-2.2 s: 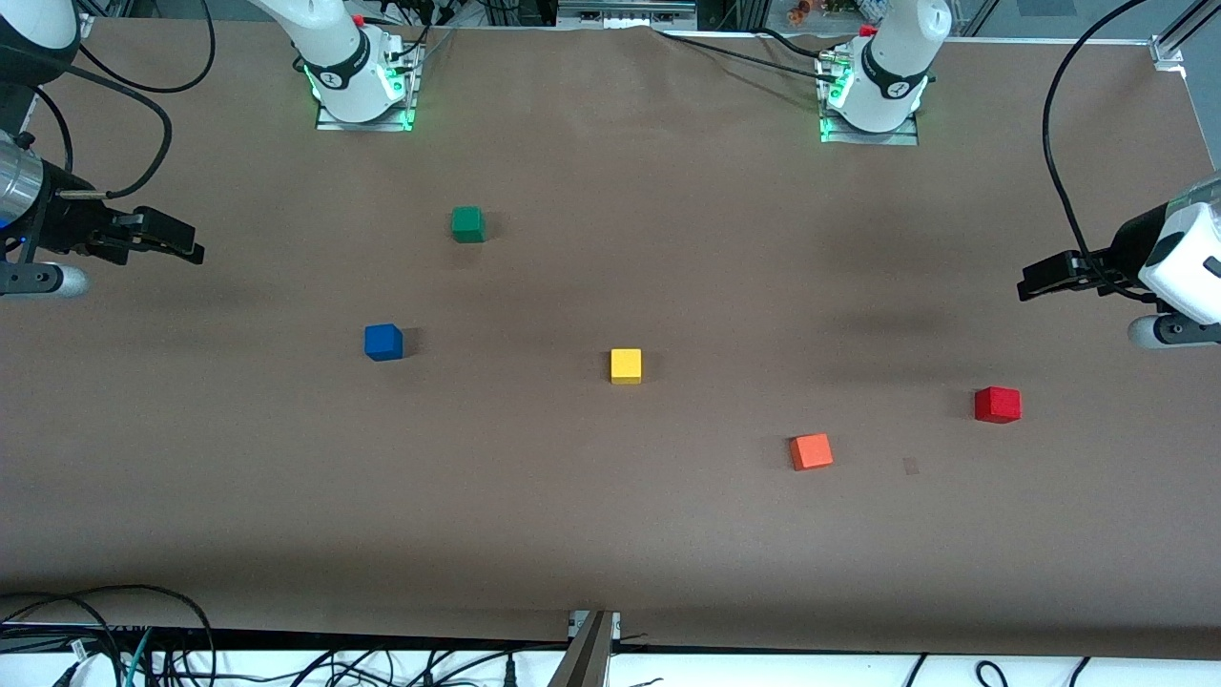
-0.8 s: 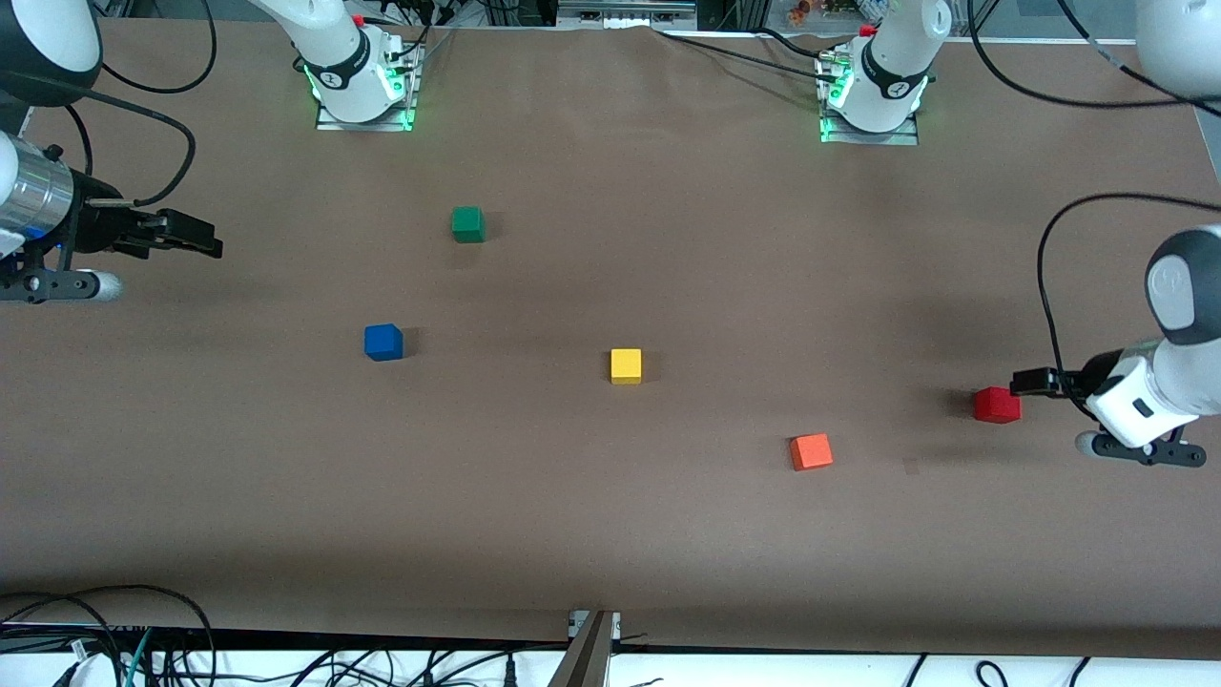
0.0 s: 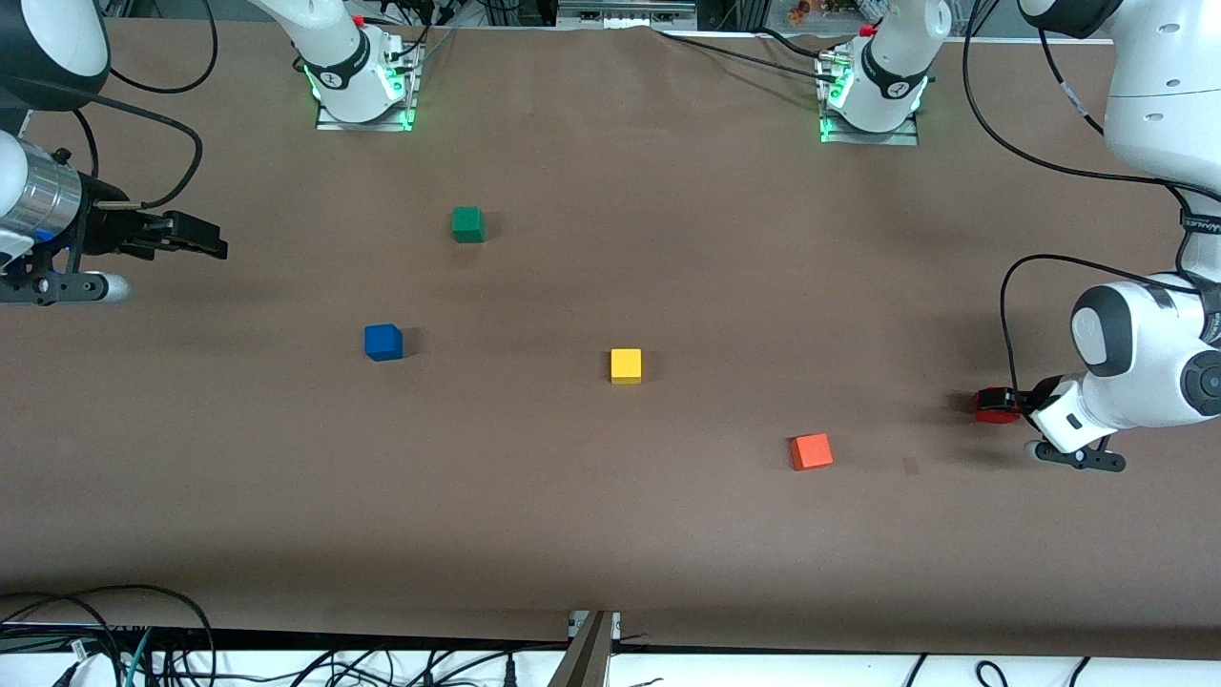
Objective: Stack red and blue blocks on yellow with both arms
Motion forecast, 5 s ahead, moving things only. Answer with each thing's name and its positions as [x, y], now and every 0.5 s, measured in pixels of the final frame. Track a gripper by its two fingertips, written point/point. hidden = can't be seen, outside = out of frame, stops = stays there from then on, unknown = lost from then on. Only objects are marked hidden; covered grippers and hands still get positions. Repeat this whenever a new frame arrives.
red block: [998, 405] [996, 405] [980, 407] [952, 412] hidden hidden [631, 354] stops
blue block: [384, 342] [384, 342] [384, 342] [384, 342] [384, 342] [384, 342] [384, 342] [384, 342] [355, 343] [332, 348] [335, 348]
robot's left gripper: [981, 406]/[1032, 415] [974, 401]/[1024, 411] [983, 406]/[1013, 413] [889, 407]/[922, 415] [683, 356]/[716, 361] [610, 347]/[641, 350] [610, 350]/[641, 352] [605, 357]/[636, 358] [605, 359]/[636, 360] [608, 357]/[639, 358] [602, 355]/[648, 356]
robot's right gripper: [156, 253]/[223, 252] [166, 259]/[232, 257] [241, 299]/[299, 296] [310, 331]/[363, 328] [340, 346]/[390, 342] [351, 348]/[400, 339] [356, 346]/[399, 337] [364, 346]/[393, 339] [339, 344]/[369, 338] [306, 349]/[338, 343] [300, 352]/[333, 345]

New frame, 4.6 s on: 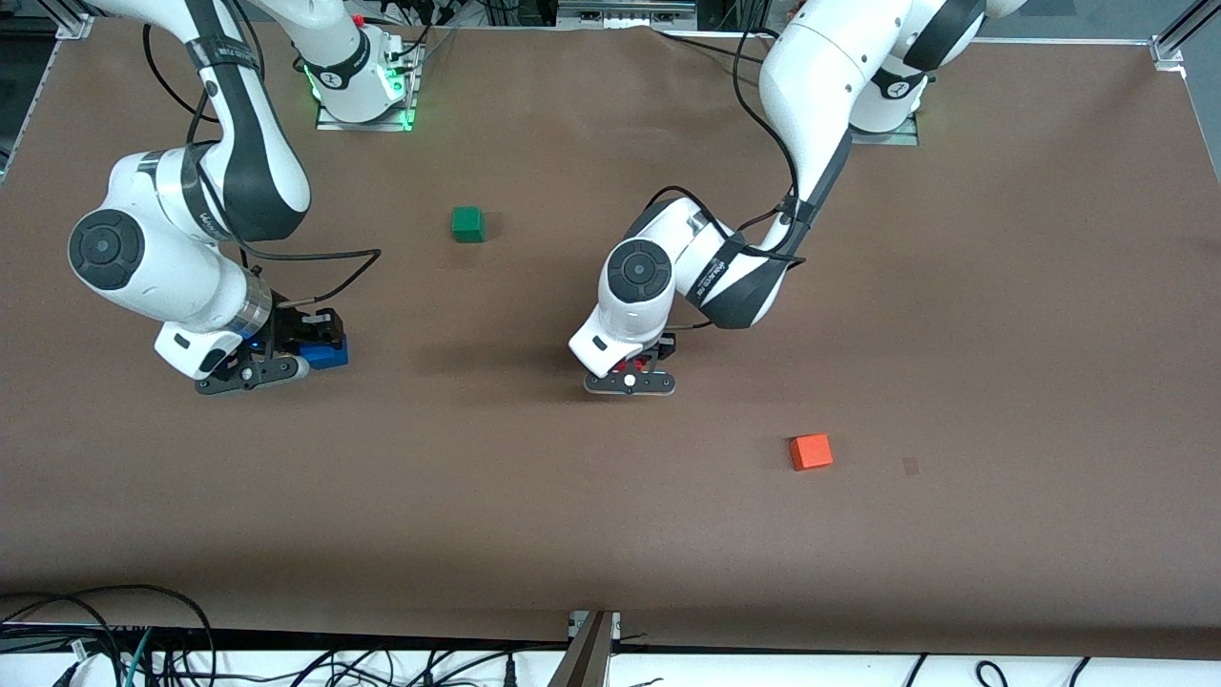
blue block: [326, 349] [338, 347] [372, 343] [505, 331] [600, 327] [622, 335] [624, 343] [626, 349] hidden hidden hidden
robot's left gripper: [608, 357]/[639, 358] [604, 356]/[657, 356] [726, 400]/[789, 388] [971, 346]/[1047, 335] [1048, 321]/[1124, 312] [1025, 266]/[1103, 268] [1021, 257]/[1097, 258] [1032, 259]/[1108, 259] stops
robot's right gripper: [303, 350]/[336, 344] [299, 352]/[333, 346] [345, 345]/[379, 343] [488, 326]/[523, 329] [583, 320]/[617, 325] [606, 328]/[639, 332] [606, 338]/[638, 341] [610, 344]/[643, 345] [608, 348]/[642, 349] [596, 346]/[652, 349] [487, 345]/[551, 361]

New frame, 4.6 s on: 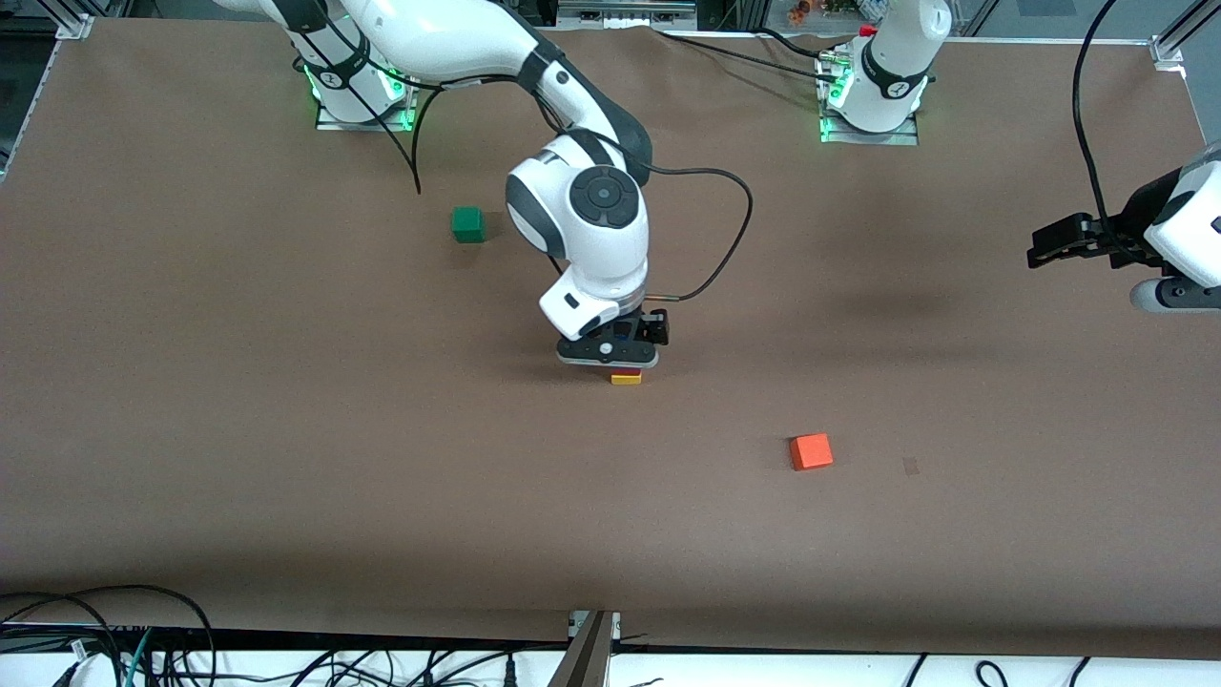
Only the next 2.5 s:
robot's right gripper: [588, 346]/[645, 350] [423, 344]/[488, 363] [260, 316]/[323, 333] [185, 268]/[249, 281] [152, 264]/[216, 274] [151, 265]/[216, 273]

